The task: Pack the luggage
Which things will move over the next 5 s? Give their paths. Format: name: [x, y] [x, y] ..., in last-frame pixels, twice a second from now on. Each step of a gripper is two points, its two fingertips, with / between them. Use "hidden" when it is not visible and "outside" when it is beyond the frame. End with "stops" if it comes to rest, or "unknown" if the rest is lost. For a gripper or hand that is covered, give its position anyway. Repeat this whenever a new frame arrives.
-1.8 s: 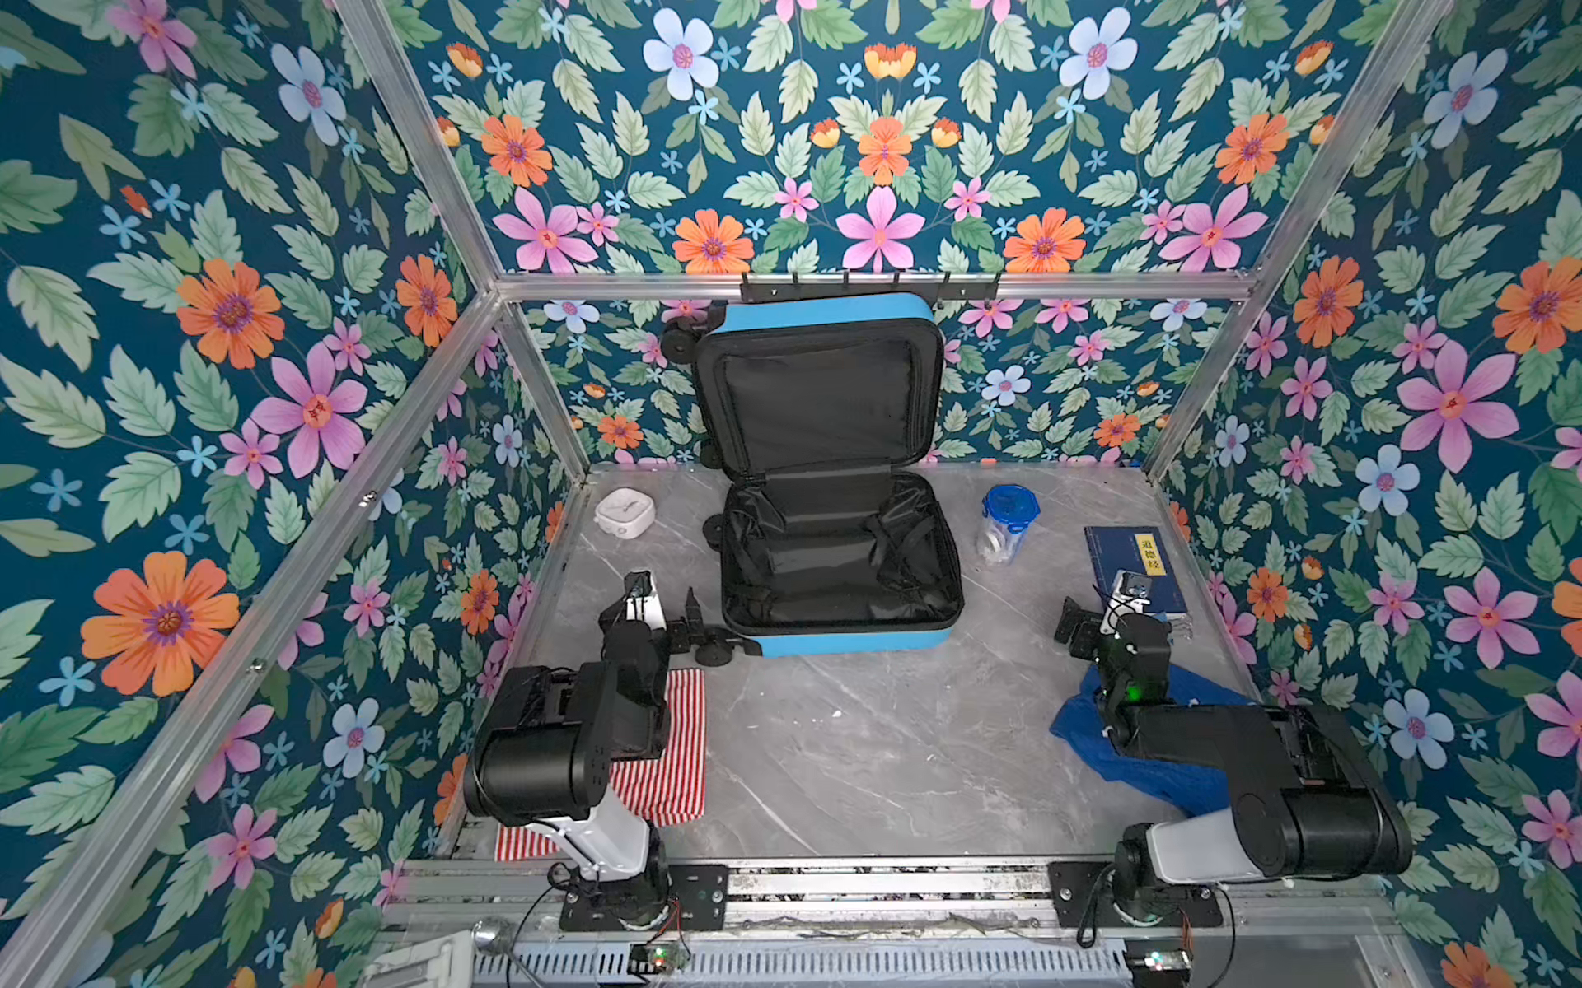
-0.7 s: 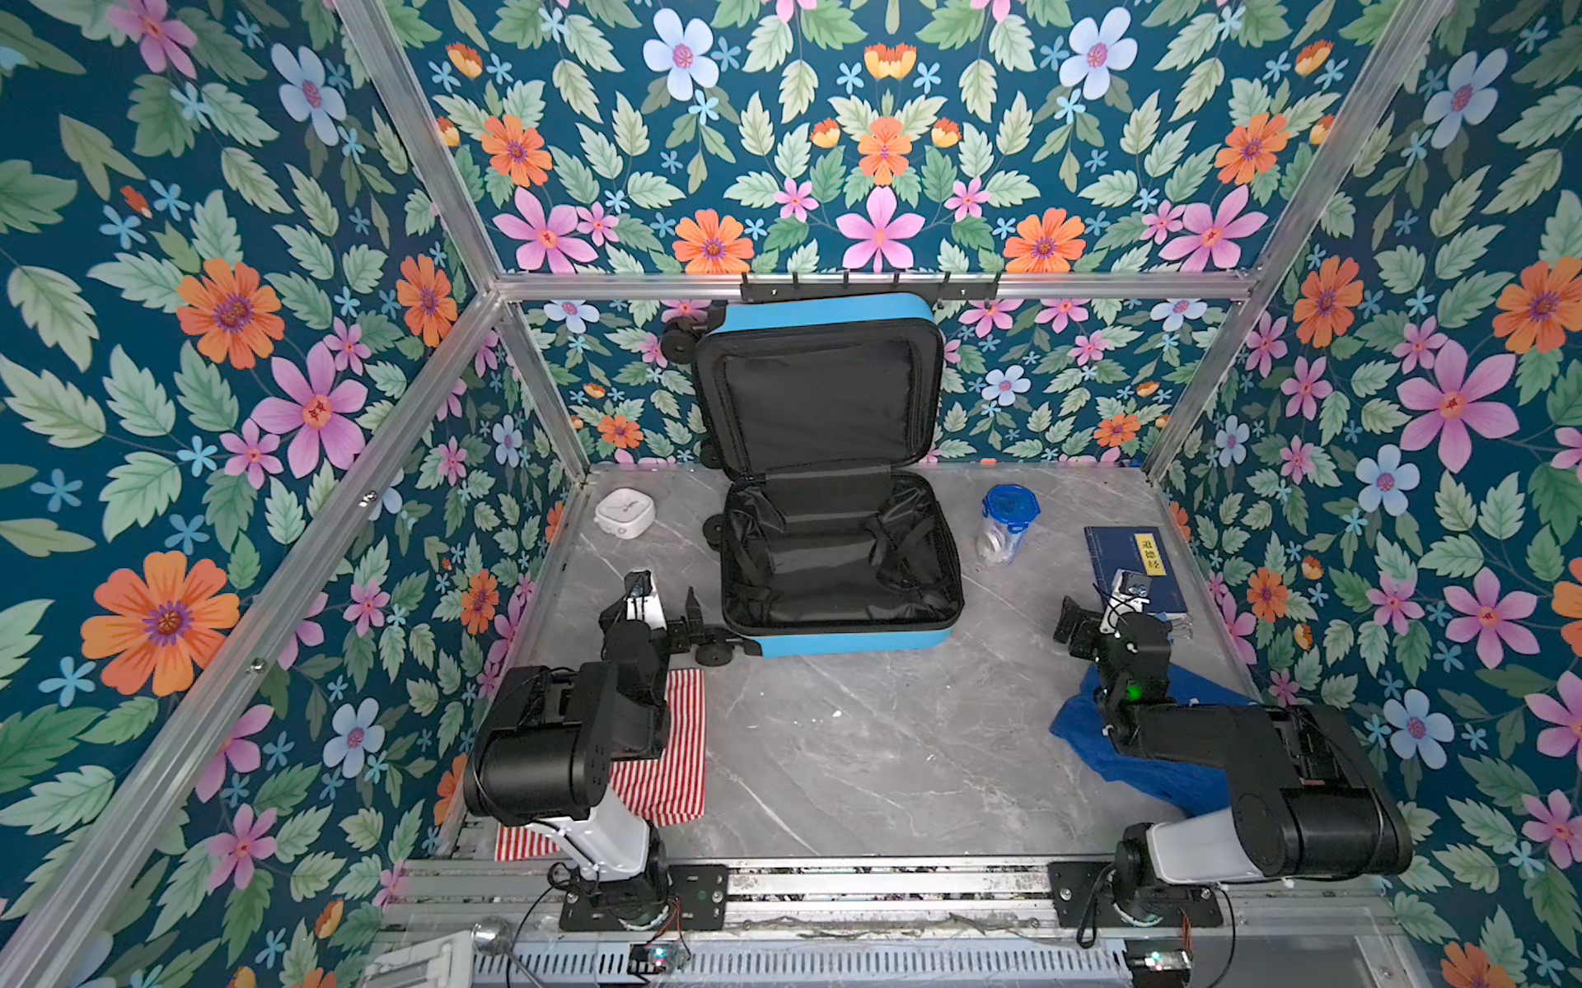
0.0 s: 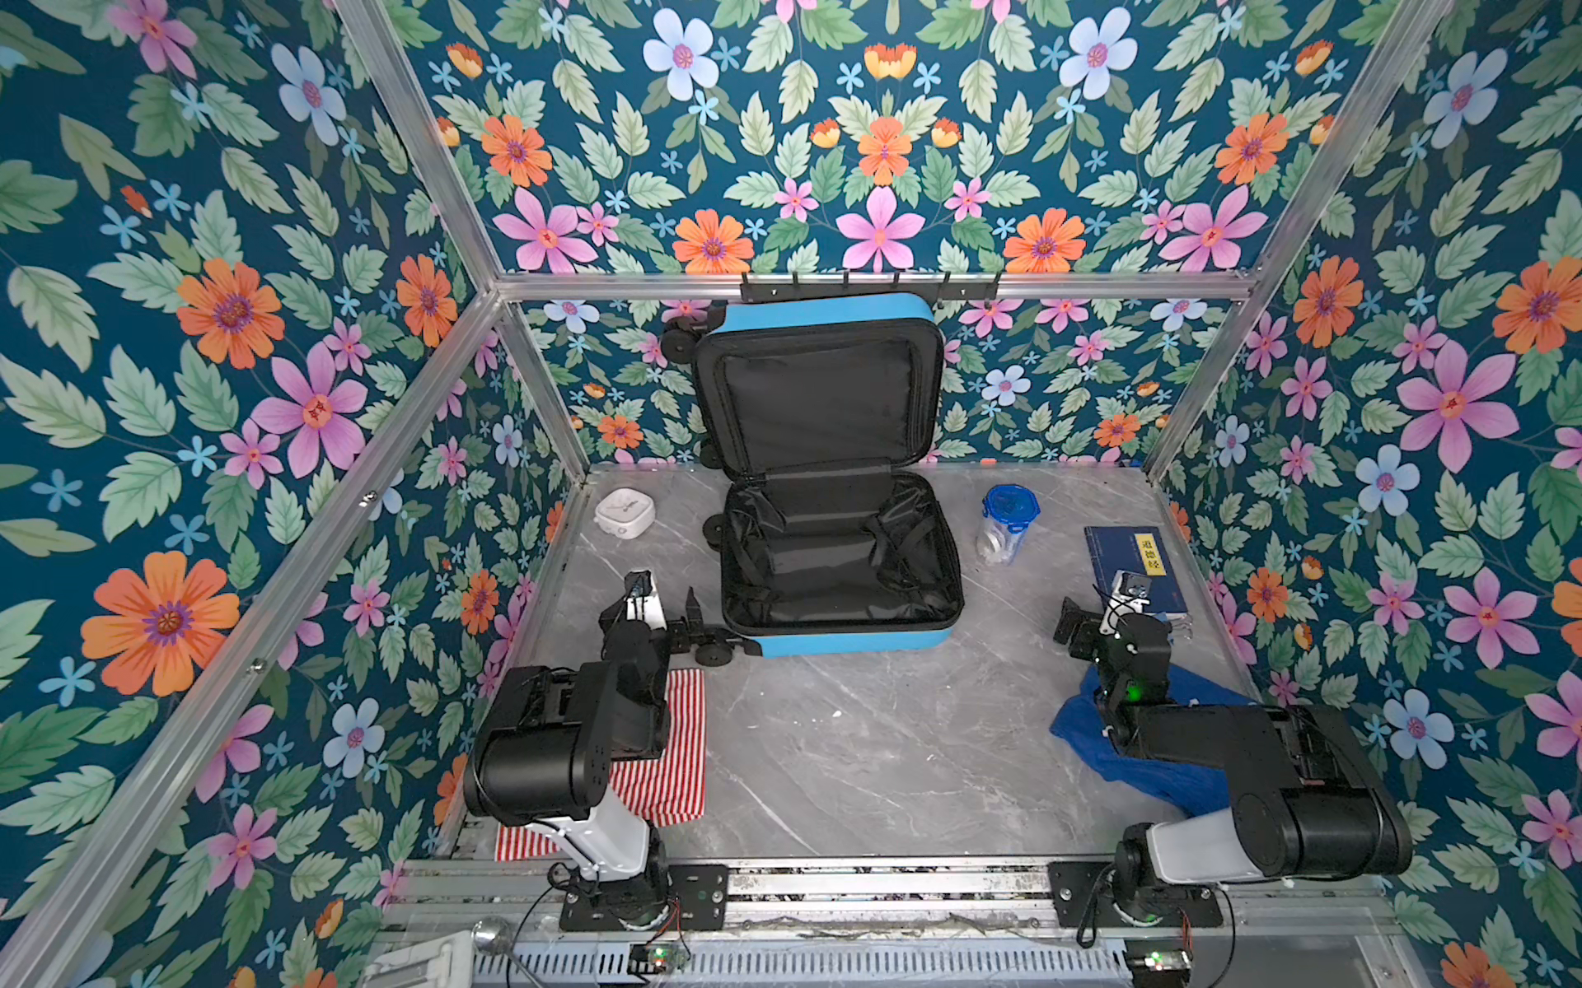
red and white striped shirt: [603, 758] [603, 758] [603, 758] [603, 758] [603, 758] [603, 758] [611, 757] [634, 753] [670, 750] [771, 745] [822, 741]
robot's left gripper: [628, 596]/[687, 591] [628, 596]/[687, 591] [628, 596]/[687, 591] [613, 578]/[675, 569] [554, 540]/[615, 504] [675, 667]/[715, 644] [683, 733]/[714, 717] [707, 723]/[708, 722] [749, 730]/[749, 730] [844, 716]/[844, 716] [902, 703]/[956, 714]
robot's right gripper: [1067, 602]/[1127, 614] [1067, 602]/[1127, 614] [1067, 602]/[1127, 614] [1079, 576]/[1140, 590] [1132, 567]/[1188, 606] [1022, 615]/[1056, 642] [905, 655]/[948, 666] [904, 647]/[947, 659] [911, 642]/[956, 656] [926, 651]/[972, 666] [965, 655]/[1013, 676]

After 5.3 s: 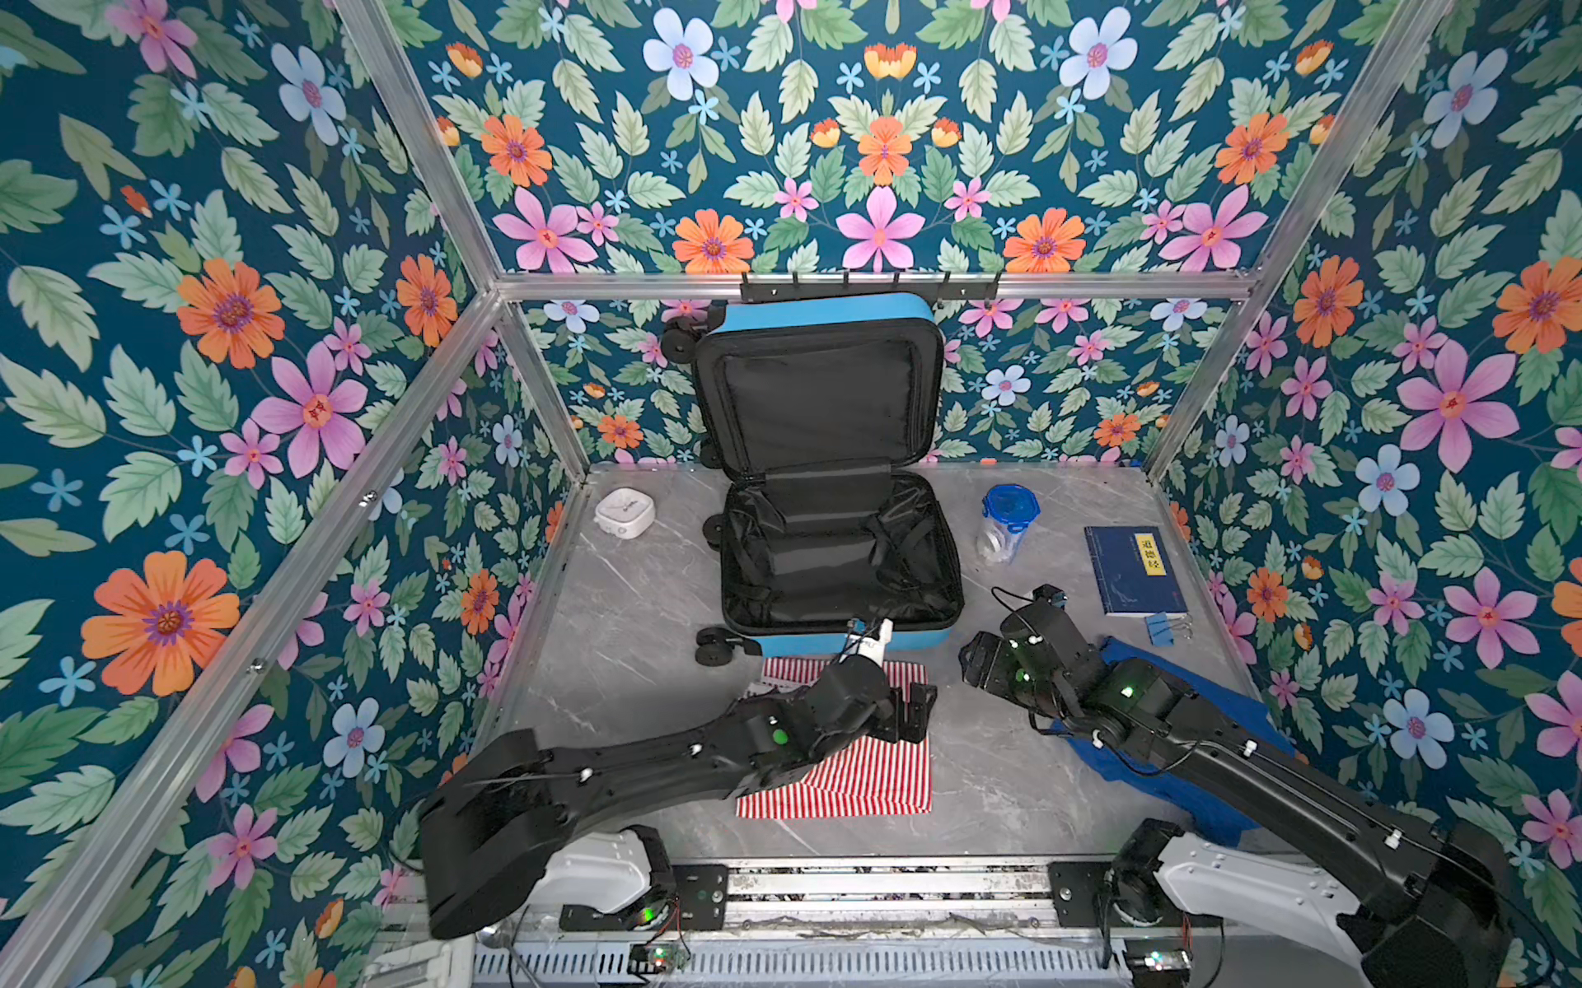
red and white striped shirt: [835, 739] [835, 739] [835, 739] [835, 739] [835, 735] [833, 722] [831, 708] [828, 649] [824, 583] [821, 522] [817, 536]
robot's left gripper: [873, 678]/[933, 692] [744, 653]/[810, 645] [722, 708]/[770, 694] [723, 758]/[769, 742] [750, 745]/[788, 732] [778, 749]/[784, 746] [793, 703]/[795, 703] [795, 615]/[797, 615] [812, 492]/[814, 492] [787, 501]/[789, 501] [777, 527]/[779, 526]
robot's right gripper: [960, 657]/[1010, 676] [927, 681]/[969, 694] [903, 712]/[940, 721] [913, 734]/[957, 746] [897, 732]/[930, 745] [901, 729]/[903, 730] [880, 700]/[881, 700] [892, 613]/[892, 613] [883, 511]/[884, 511] [850, 506]/[850, 506] [852, 521]/[853, 521]

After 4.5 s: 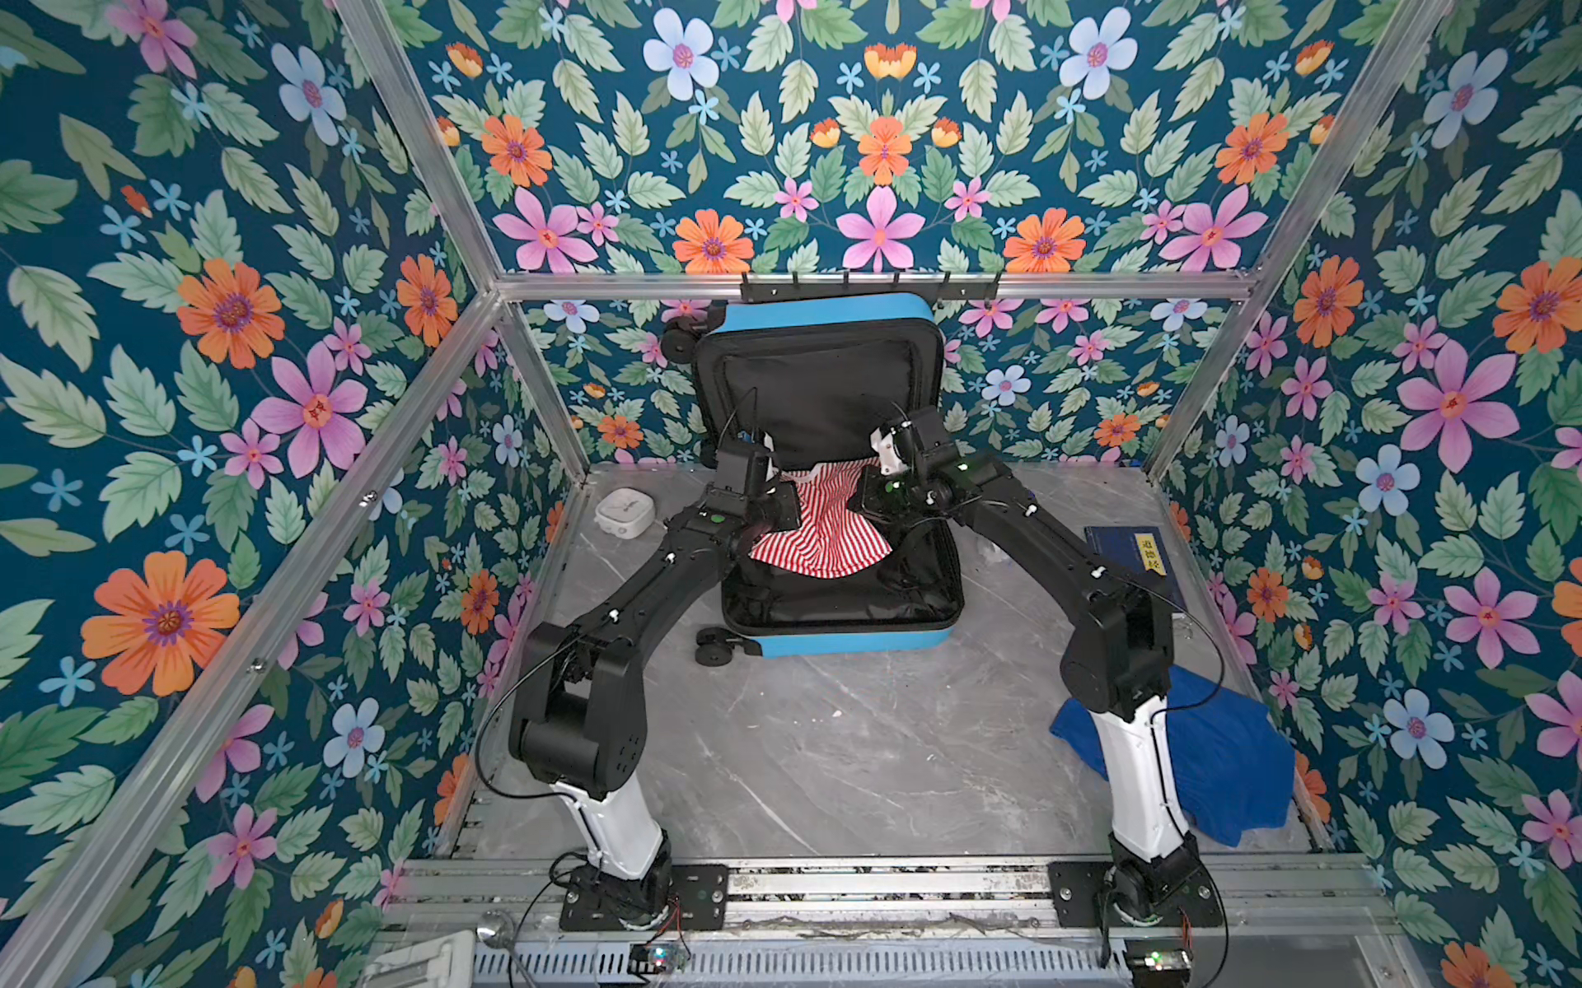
blue shirt: [1179, 746] [1179, 746] [1179, 746] [1179, 746] [1179, 746] [1179, 746] [1174, 744] [1137, 739] [1065, 740] [986, 758] [927, 761]
robot's left gripper: [788, 500]/[790, 499] [778, 525]/[779, 525] [754, 522]/[780, 516] [735, 516]/[764, 510] [762, 577]/[791, 575] [779, 635]/[804, 632] [786, 637]/[810, 634] [785, 635]/[810, 631] [772, 642]/[800, 635] [735, 655]/[764, 642] [736, 678]/[764, 664]
robot's right gripper: [851, 503]/[851, 503] [850, 520]/[851, 520] [855, 519]/[885, 525] [881, 499]/[915, 506] [985, 609]/[1032, 619] [1043, 697]/[1085, 722] [1043, 711]/[1068, 727] [1025, 721]/[1026, 721] [956, 723]/[956, 723] [862, 732]/[863, 732] [809, 760]/[832, 748]

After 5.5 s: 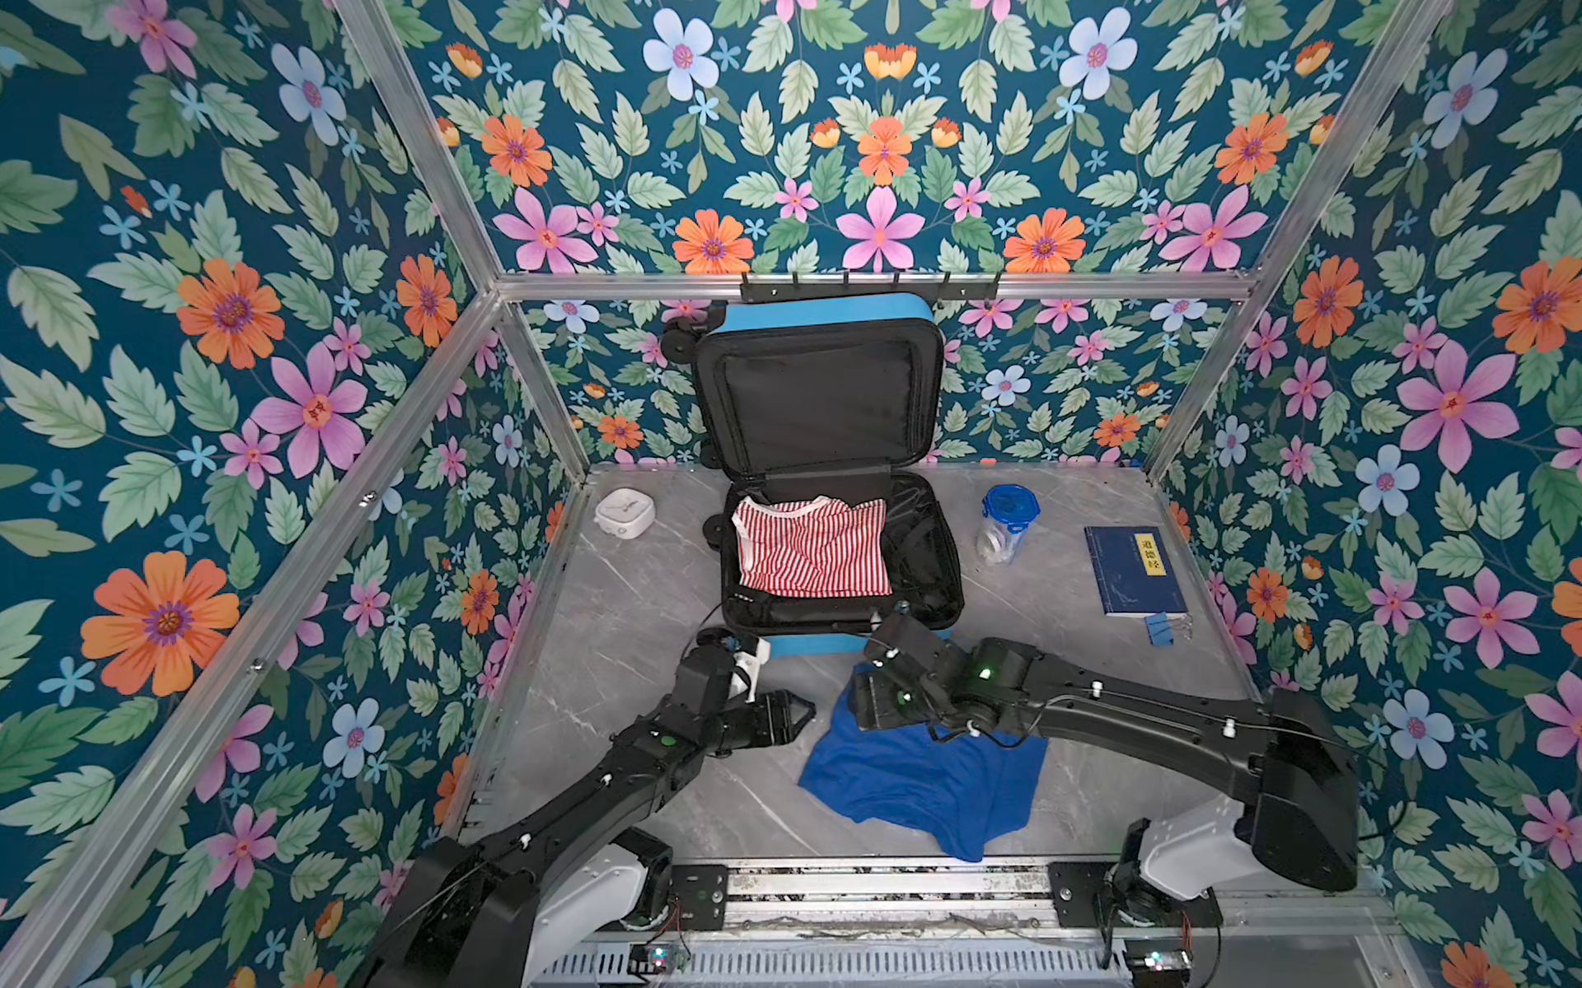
blue shirt: [925, 758] [925, 758] [924, 758] [920, 758] [913, 754] [906, 710] [884, 636] [832, 557] [812, 529] stops
robot's left gripper: [786, 715]/[815, 711] [816, 721]/[845, 721] [833, 722]/[861, 723] [847, 722]/[872, 725] [867, 722]/[870, 722] [878, 682]/[880, 682] [868, 569]/[870, 569] [775, 508]/[777, 508] [772, 511]/[774, 510] [743, 517]/[769, 514] [722, 496]/[752, 491]
robot's right gripper: [855, 702]/[905, 694] [1005, 741]/[1059, 767] [1007, 771]/[1055, 801] [977, 747]/[1016, 773] [978, 753]/[980, 755] [969, 706]/[971, 708] [920, 582]/[922, 582] [861, 500]/[863, 501] [858, 505]/[861, 506] [854, 495]/[880, 508] [884, 486]/[914, 496]

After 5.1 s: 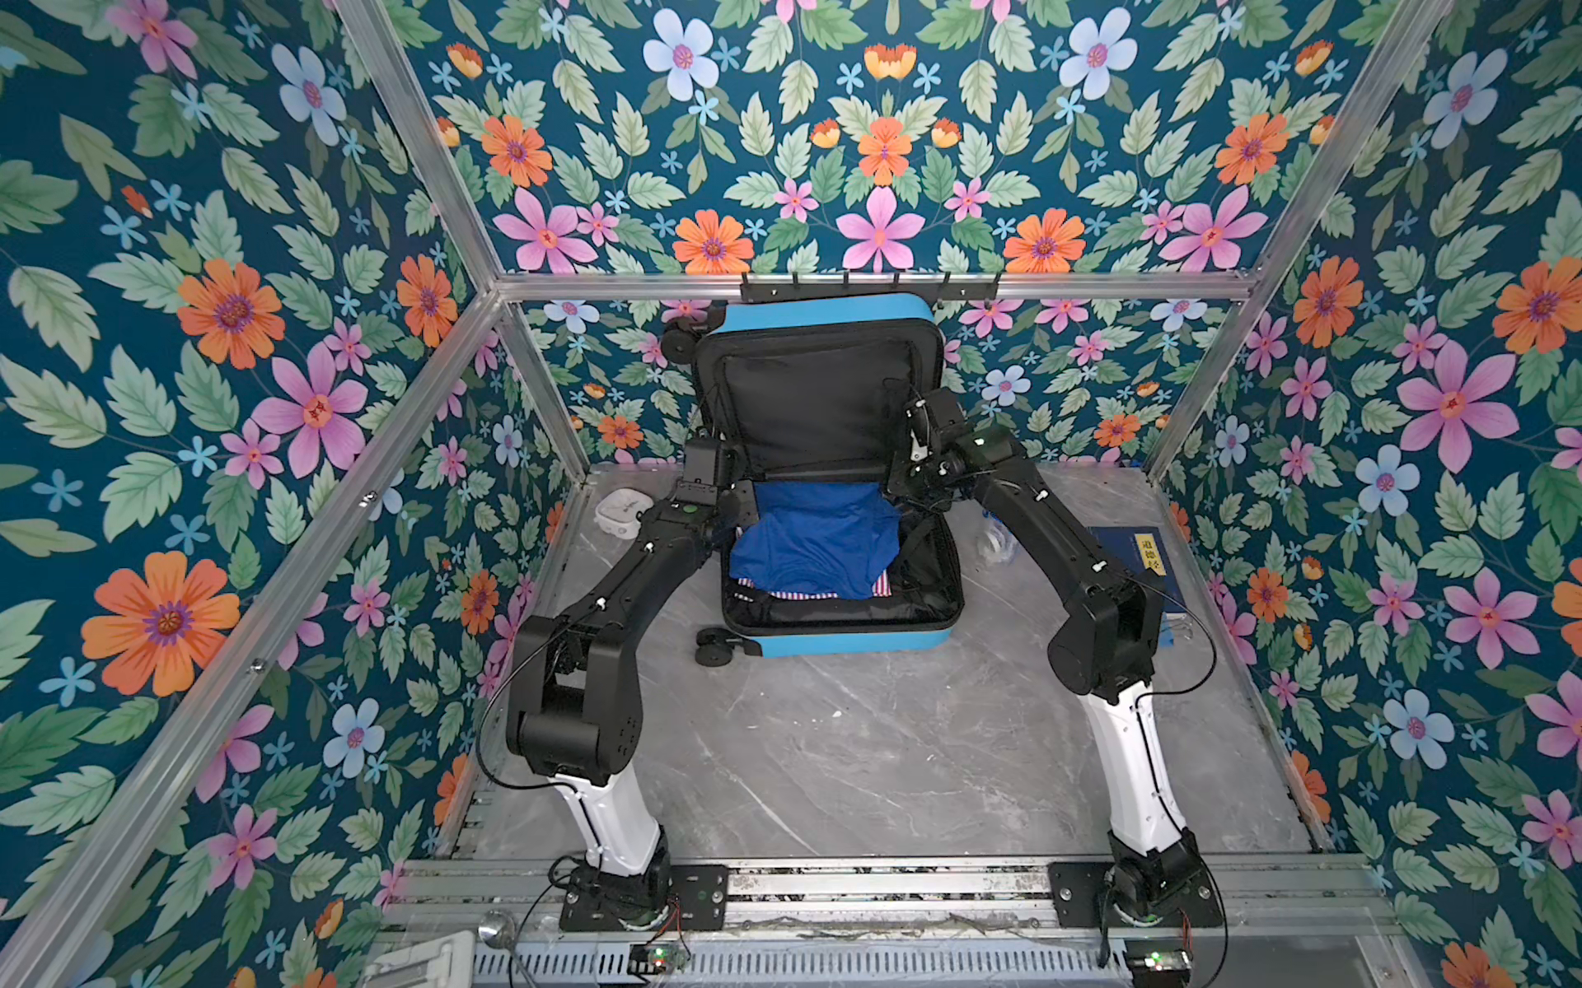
robot's left gripper: [722, 499]/[751, 495] [772, 537]/[792, 534] [776, 540]/[795, 537] [734, 512]/[788, 511] [718, 598]/[771, 590] [726, 608]/[776, 597] [724, 612]/[773, 599] [725, 618]/[774, 604] [725, 622]/[775, 608] [727, 623]/[776, 608] [728, 613]/[778, 596]
robot's right gripper: [881, 488]/[907, 496] [859, 532]/[871, 535] [859, 530]/[880, 536] [923, 504]/[969, 511] [986, 517]/[1046, 524] [989, 516]/[1048, 519] [985, 514]/[1043, 513] [989, 513]/[1046, 511] [994, 510]/[1043, 511] [1001, 499]/[1049, 500] [994, 490]/[1045, 497]

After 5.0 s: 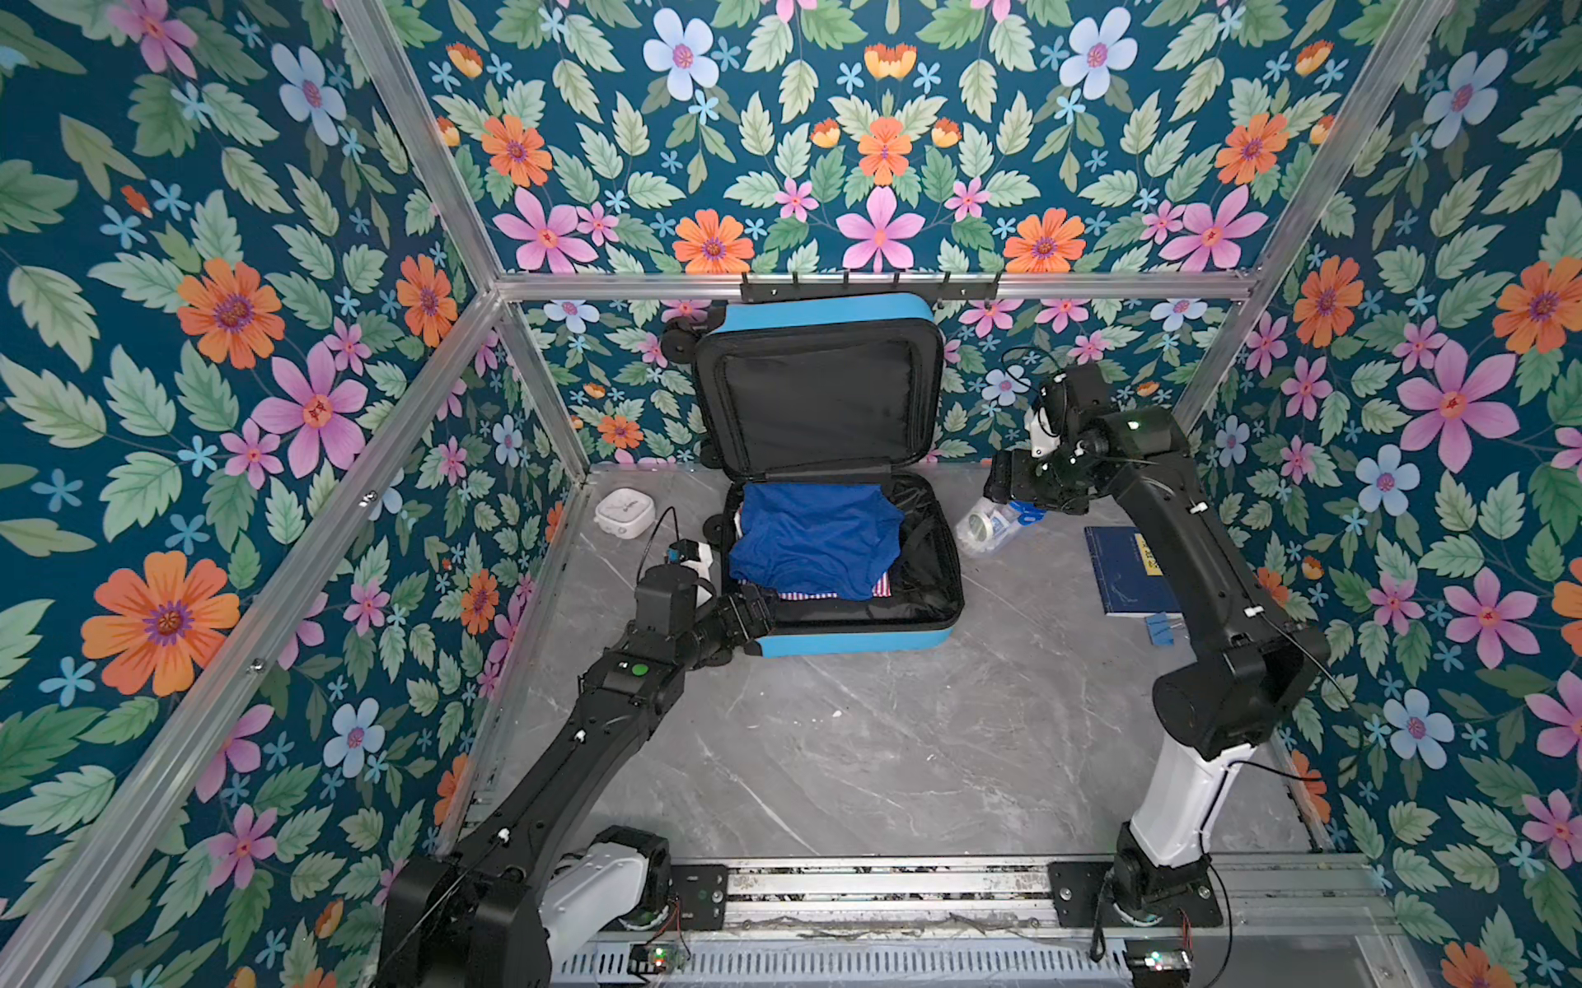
clear container with blue lid: [996, 521] [884, 573] [803, 583] [791, 599] [796, 597] [803, 593] [803, 593] [801, 600] stops
robot's left gripper: [727, 611]/[777, 594] [702, 587]/[753, 567] [683, 602]/[734, 581] [683, 605]/[733, 583] [684, 604]/[733, 583] [679, 569]/[728, 547] [679, 574]/[727, 553] [680, 583]/[728, 561] [678, 580]/[727, 559] [673, 559]/[722, 537] [643, 422]/[671, 396]
robot's right gripper: [989, 493]/[1040, 500] [880, 528]/[921, 547] [807, 550]/[841, 576] [795, 573]/[827, 600] [810, 574]/[857, 599] [833, 540]/[870, 552] [786, 533]/[833, 541] [799, 576]/[848, 583] [802, 620]/[850, 625] [815, 596]/[854, 600] [895, 446]/[942, 462]

